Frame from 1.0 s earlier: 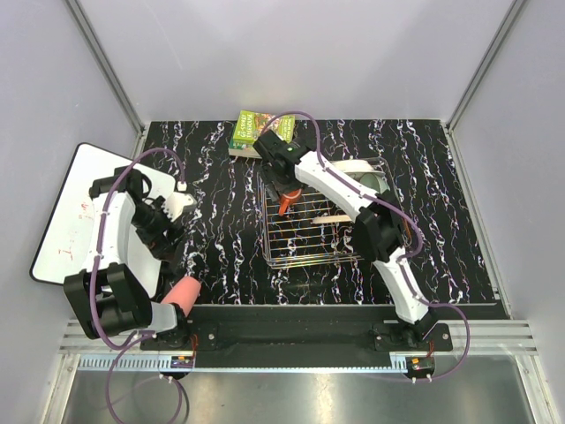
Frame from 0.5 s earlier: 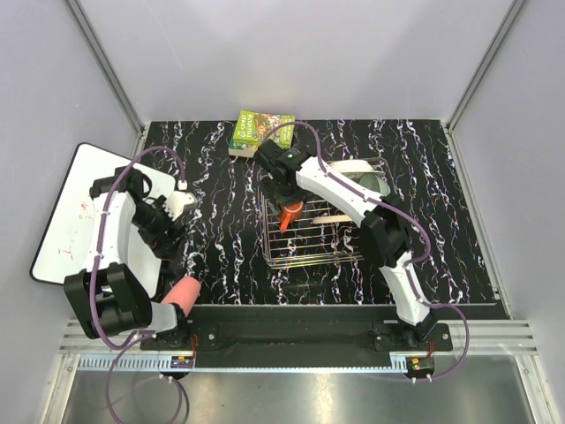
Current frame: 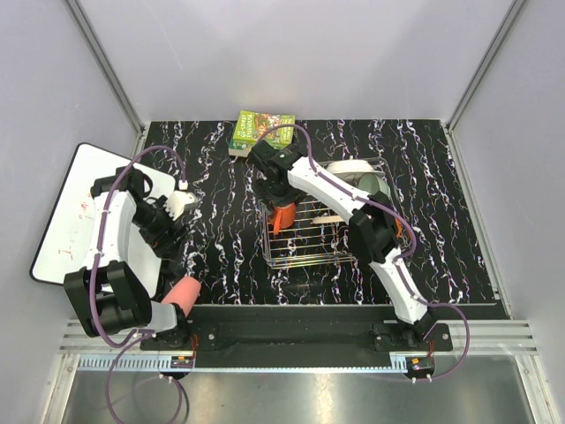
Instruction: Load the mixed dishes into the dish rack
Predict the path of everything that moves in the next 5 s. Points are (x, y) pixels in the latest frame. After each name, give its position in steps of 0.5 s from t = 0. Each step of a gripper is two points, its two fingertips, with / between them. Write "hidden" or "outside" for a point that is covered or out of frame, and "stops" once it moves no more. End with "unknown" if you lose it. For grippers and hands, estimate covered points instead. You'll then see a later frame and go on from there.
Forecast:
orange mug: (282, 215) (287, 211) (289, 208) (289, 204) stops
robot's left gripper: (162, 237)/(177, 258) (162, 237)/(177, 258) (168, 234)/(182, 255) (174, 233)/(187, 255) (172, 259)/(184, 282) (183, 272)/(193, 293) (182, 284)/(196, 302) (184, 286)/(199, 300) (180, 284)/(200, 297) (177, 285)/(195, 293) (178, 285)/(194, 292)
robot's right gripper: (275, 216)/(295, 204) (279, 211)/(299, 200) (278, 209)/(302, 196) (279, 198)/(305, 184) (297, 174)/(330, 161) (299, 182)/(332, 169) (300, 182)/(333, 168) (301, 182)/(333, 169) (306, 184)/(338, 171) stops

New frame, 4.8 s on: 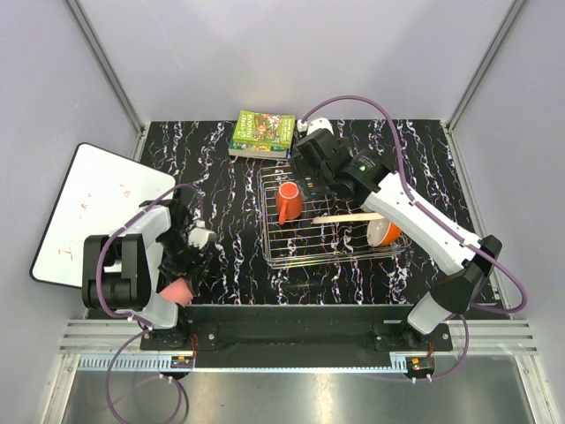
pink cup: (177, 291) (177, 291) (193, 259) (224, 228) (256, 225) (283, 227) (292, 230) (297, 237) stops
robot's left gripper: (177, 285)/(195, 293) (177, 285)/(194, 292) (192, 256)/(207, 264) (232, 204)/(245, 213) (270, 204)/(280, 218) (289, 209)/(297, 224) (299, 214)/(305, 230) (304, 221)/(308, 236) (303, 223)/(305, 240) (290, 230)/(294, 254) (283, 219)/(291, 243)
robot's right gripper: (308, 186)/(340, 174) (308, 187)/(340, 175) (308, 186)/(341, 174) (312, 180)/(345, 169) (346, 154)/(385, 153) (358, 161)/(397, 162) (356, 160)/(395, 161) (353, 163)/(391, 163) (355, 164)/(393, 164) (356, 167)/(394, 167) (355, 175)/(393, 174)

